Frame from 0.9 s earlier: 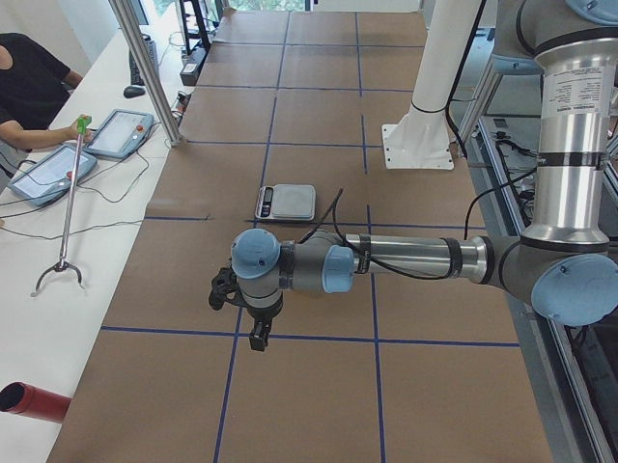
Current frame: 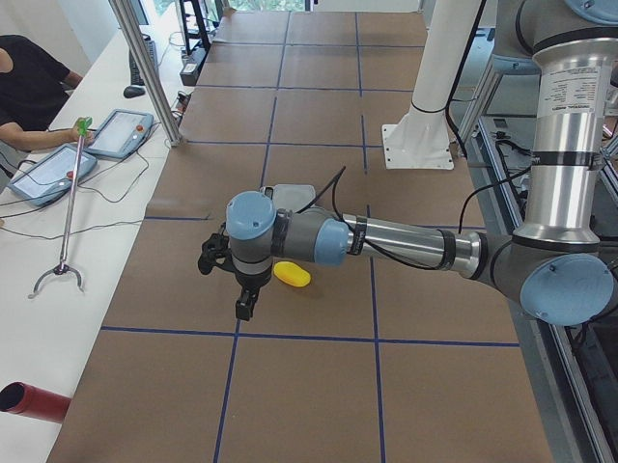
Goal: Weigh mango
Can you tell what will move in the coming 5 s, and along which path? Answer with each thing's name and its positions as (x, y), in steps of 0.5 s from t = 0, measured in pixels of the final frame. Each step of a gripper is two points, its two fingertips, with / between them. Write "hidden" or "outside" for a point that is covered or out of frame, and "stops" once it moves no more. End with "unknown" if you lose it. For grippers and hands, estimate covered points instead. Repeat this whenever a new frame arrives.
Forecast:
yellow mango: (292, 274) (292, 274) (292, 274) (292, 274) (291, 274) (291, 275) (294, 257) (291, 232) (280, 202) (287, 168) (293, 165)
black robot gripper: (242, 319)/(246, 313) (240, 286)/(245, 281) (255, 285)/(261, 274) (274, 288)/(280, 271) (282, 289)/(287, 271) (282, 288)/(287, 272) (285, 268)/(290, 254) (281, 245)/(286, 231) (268, 219)/(274, 204) (279, 183)/(282, 168) (287, 176)/(288, 163)

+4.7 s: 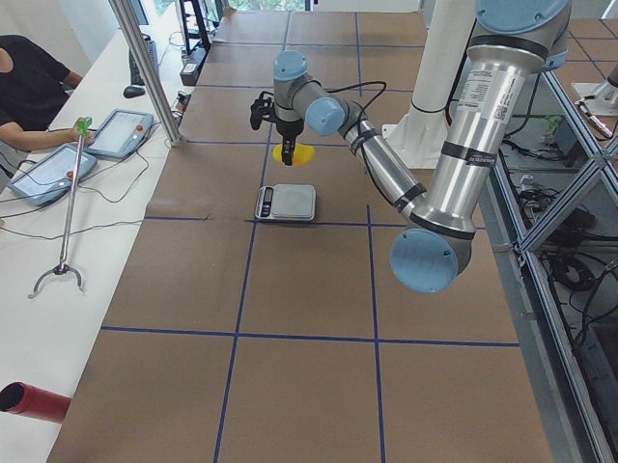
yellow mango: (294, 153) (292, 174) (291, 190) stops
black robot gripper: (288, 165)/(289, 151) (287, 185)/(288, 172) (286, 199)/(288, 187) (287, 201)/(288, 188) (276, 222)/(278, 211) (257, 257)/(260, 248) (237, 293)/(242, 286) (241, 320)/(246, 314) (254, 344)/(258, 337) (261, 357)/(265, 350) (260, 355)/(264, 349)

